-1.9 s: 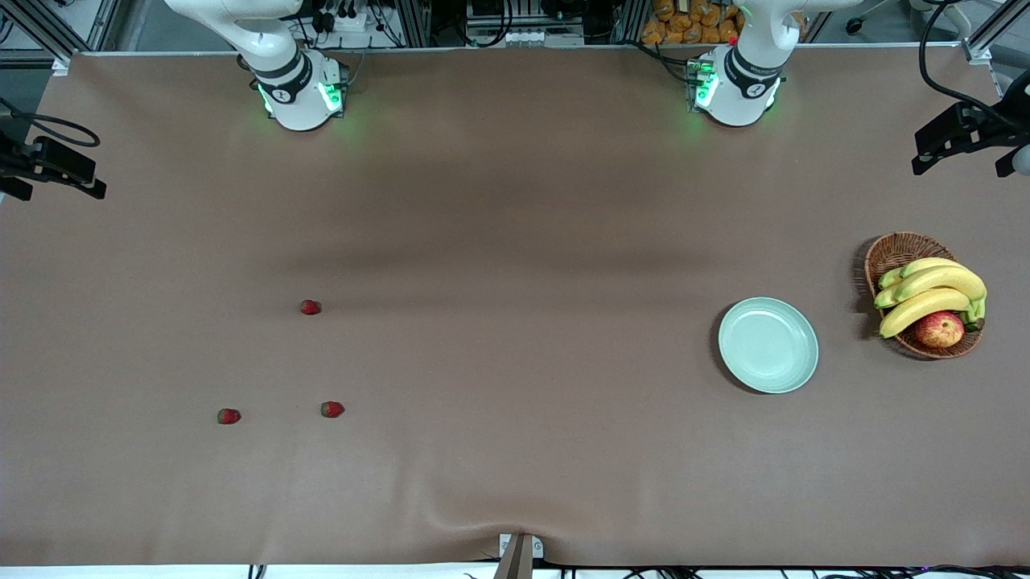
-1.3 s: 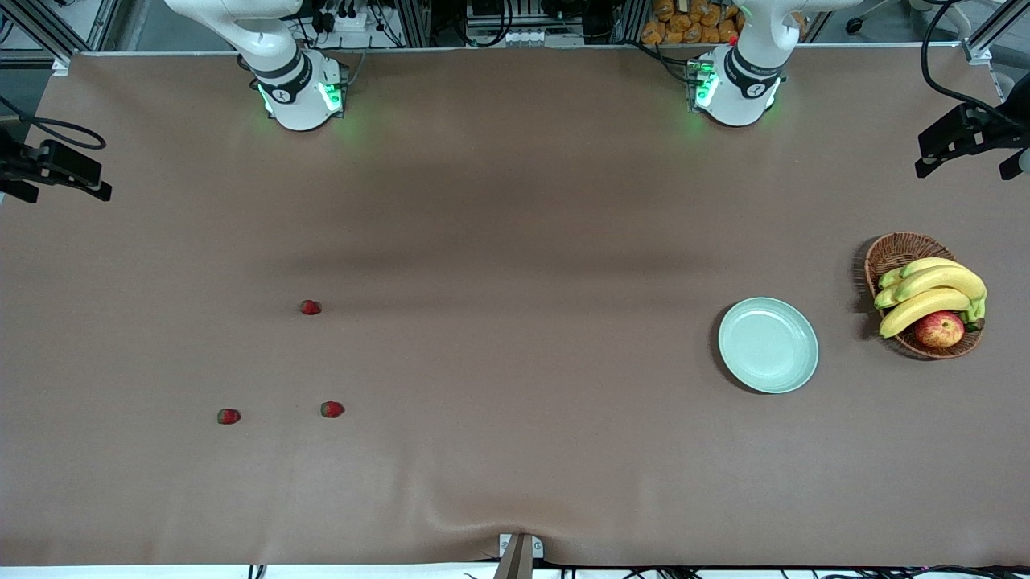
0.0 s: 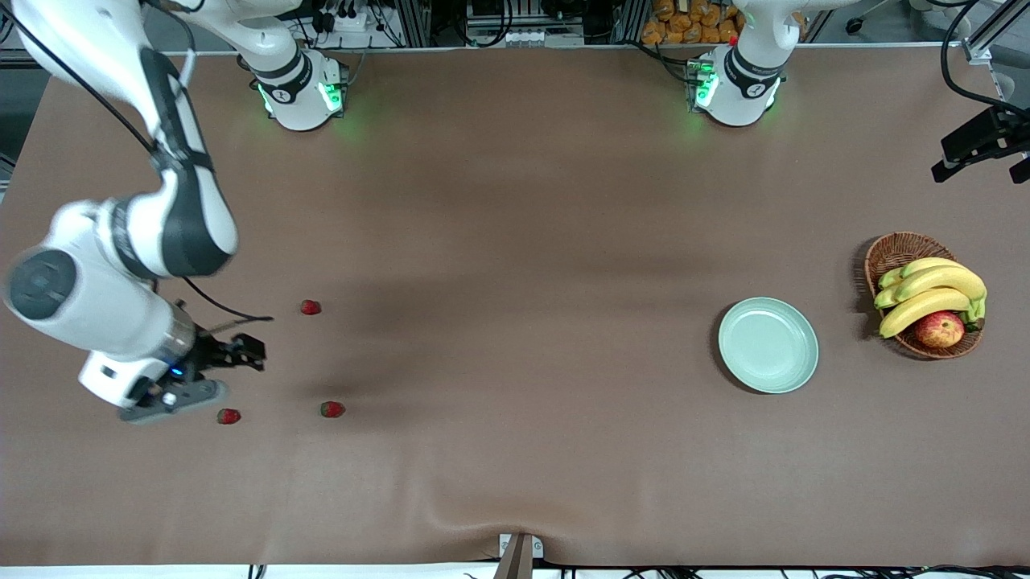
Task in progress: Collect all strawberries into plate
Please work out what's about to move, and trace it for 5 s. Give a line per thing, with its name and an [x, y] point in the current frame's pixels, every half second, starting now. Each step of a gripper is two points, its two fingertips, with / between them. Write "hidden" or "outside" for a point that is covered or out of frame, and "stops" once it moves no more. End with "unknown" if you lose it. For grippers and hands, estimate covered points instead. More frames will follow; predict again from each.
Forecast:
robot's left gripper: [937, 177]/[1009, 177] [940, 184]/[1011, 182] [939, 192]/[1010, 190] [936, 196]/[1006, 194] [927, 203]/[998, 203] [911, 218]/[982, 220] [897, 227]/[966, 230] [848, 257]/[914, 262] [775, 285]/[836, 286] [705, 303]/[763, 298] [684, 323]/[740, 316]
robot's right gripper: [205, 382]/[259, 366] [266, 423]/[309, 392] [287, 421]/[320, 383] [307, 425]/[333, 385] [311, 425]/[336, 386] [313, 427]/[337, 388] [316, 427]/[341, 389] [322, 426]/[341, 396] [329, 420]/[338, 406] [364, 408]/[373, 394] [436, 376]/[447, 364]

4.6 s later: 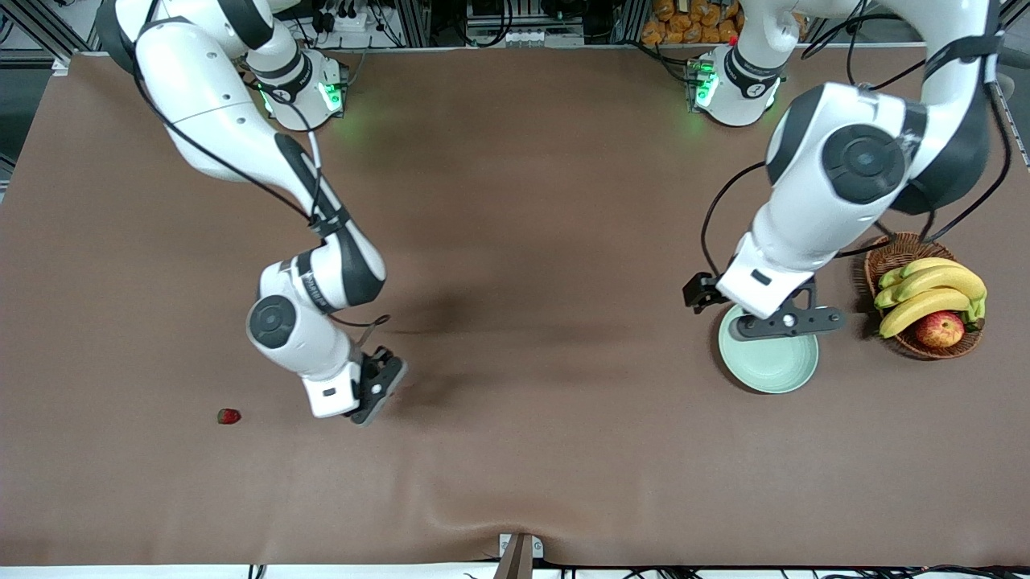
robot's left gripper: [698, 309]/[755, 303] [684, 324]/[740, 317] [680, 341]/[732, 333] [671, 373]/[719, 363] [661, 367]/[706, 353] [635, 357]/[677, 337] [576, 338]/[615, 317] [564, 339]/[595, 319] [564, 348]/[591, 331] [567, 343]/[582, 334] [572, 346]/[585, 341]
robot's right gripper: [381, 402]/[390, 388] [453, 367]/[464, 355] [503, 343]/[517, 334] [561, 331]/[574, 325] [566, 339]/[584, 330] [528, 364]/[569, 347] [423, 369]/[470, 360] [308, 356]/[355, 358] [282, 326]/[324, 334] [284, 308]/[322, 318] [282, 298]/[320, 310]

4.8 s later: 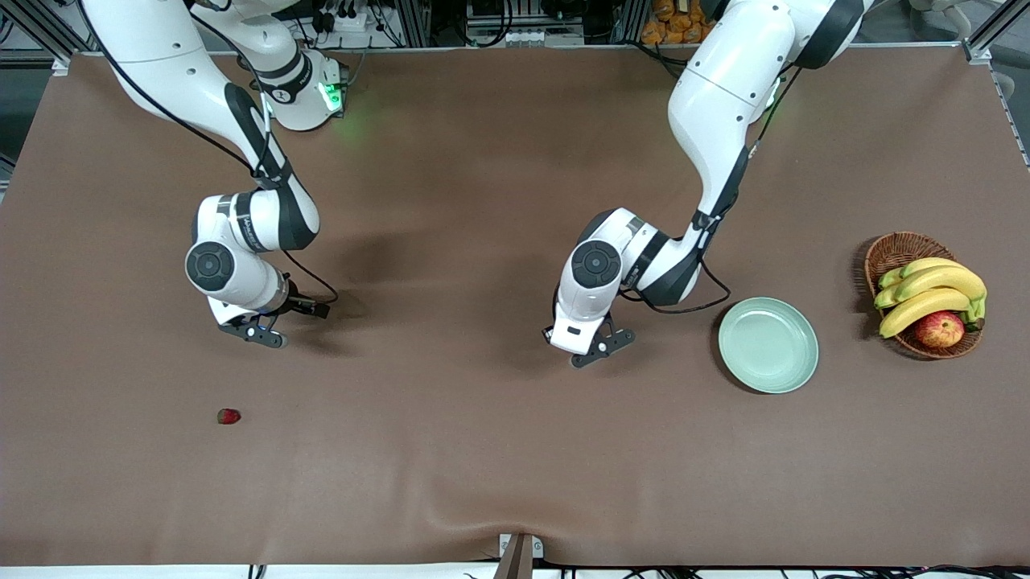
red strawberry: hidden hidden hidden hidden hidden [330, 319] [396, 343] hidden hidden hidden [530, 347]
robot's left gripper: [565, 340]/[577, 334] [606, 366]/[620, 361] [734, 354]/[749, 350] [753, 354]/[768, 351] [779, 355]/[809, 351] [809, 352]/[862, 347] [793, 350]/[850, 347] [779, 349]/[835, 346] [759, 347]/[814, 344] [735, 343]/[788, 340] [674, 337]/[723, 330]
robot's right gripper: [282, 300]/[320, 312] [282, 300]/[320, 313] [284, 302]/[321, 314] [285, 300]/[323, 312] [300, 304]/[315, 308] [318, 317]/[334, 320] [387, 342]/[404, 342] [479, 345]/[496, 343] [517, 347]/[533, 344] [505, 356]/[542, 348] [400, 375]/[447, 374]

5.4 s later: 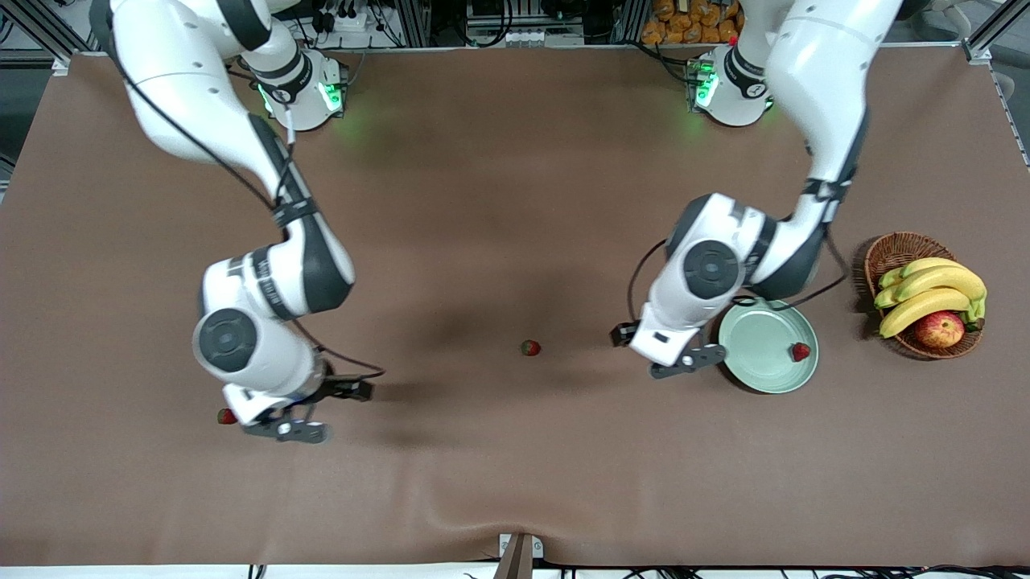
robot's left gripper: [626, 342]/[671, 329] [557, 349]/[593, 326] [534, 361]/[563, 332] [524, 366]/[549, 340] [522, 359]/[540, 340] [528, 354]/[540, 344] [603, 362]/[618, 352] [691, 348]/[709, 342] [737, 329]/[754, 327] [755, 337]/[778, 334] [772, 332]/[822, 325]
robot's right gripper: [315, 390]/[363, 396] [208, 410]/[250, 427] [174, 420]/[211, 439] [206, 410]/[245, 421] [208, 409]/[248, 419] [206, 410]/[246, 420] [205, 412]/[245, 422] [207, 411]/[246, 421] [219, 415]/[238, 420] [225, 418]/[242, 422] [305, 421]/[323, 420]

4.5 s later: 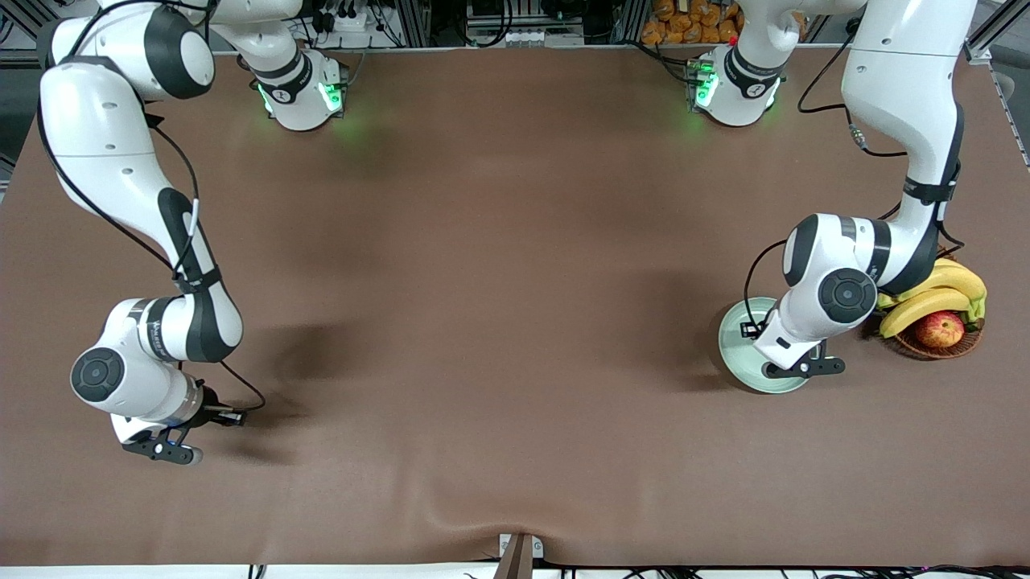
robot's left gripper: [755, 336]/[776, 334] [770, 333]/[819, 327] [783, 326]/[836, 319] [767, 321]/[820, 314] [758, 325]/[809, 317] [723, 331]/[772, 319] [622, 338]/[665, 320] [555, 333]/[589, 319] [550, 331]/[577, 321] [558, 334]/[570, 329] [618, 362]/[632, 358]
robot's right gripper: [224, 417]/[240, 421] [295, 423]/[313, 422] [452, 384]/[469, 376] [530, 345]/[544, 334] [544, 330]/[564, 313] [475, 382]/[516, 357] [269, 392]/[325, 380] [113, 324]/[176, 317] [40, 244]/[108, 241] [46, 224]/[111, 224] [44, 223]/[110, 220]

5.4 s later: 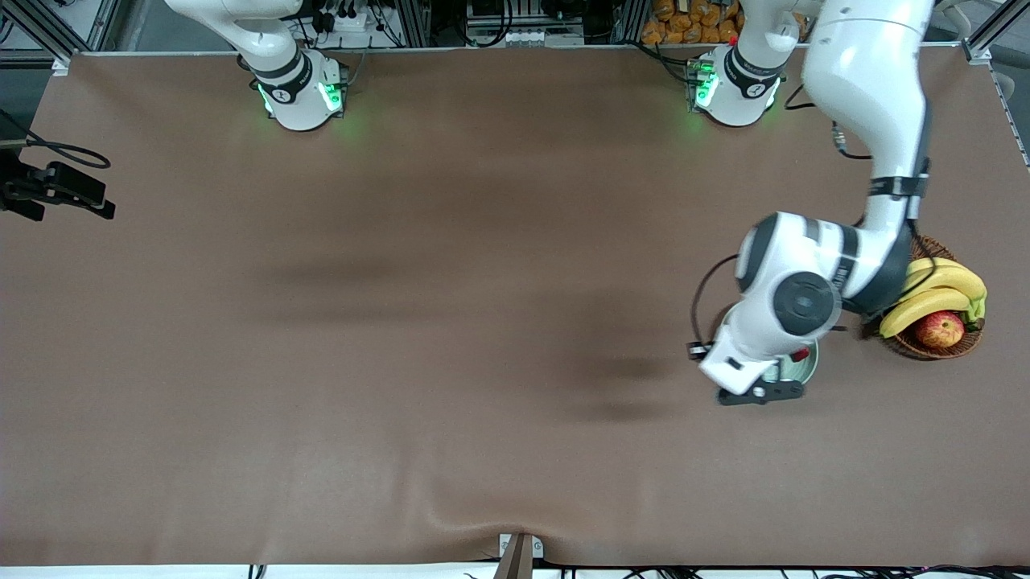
robot's left gripper: [709, 358]/[725, 357] [781, 340]/[796, 341] [767, 347]/[795, 350] [792, 343]/[844, 347] [868, 295]/[935, 293] [907, 257]/[982, 253] [926, 225]/[996, 220] [919, 189]/[988, 184] [923, 187]/[992, 182] [914, 190]/[984, 186] [892, 188]/[962, 183]
robot's right gripper: [47, 215]/[112, 213] [49, 223]/[113, 222] [38, 224]/[102, 225] [38, 223]/[101, 225] [42, 222]/[105, 226] [42, 222]/[105, 226] [42, 222]/[105, 226] [43, 223]/[105, 226] [61, 222]/[124, 223] [69, 222]/[133, 222] [69, 222]/[132, 222]

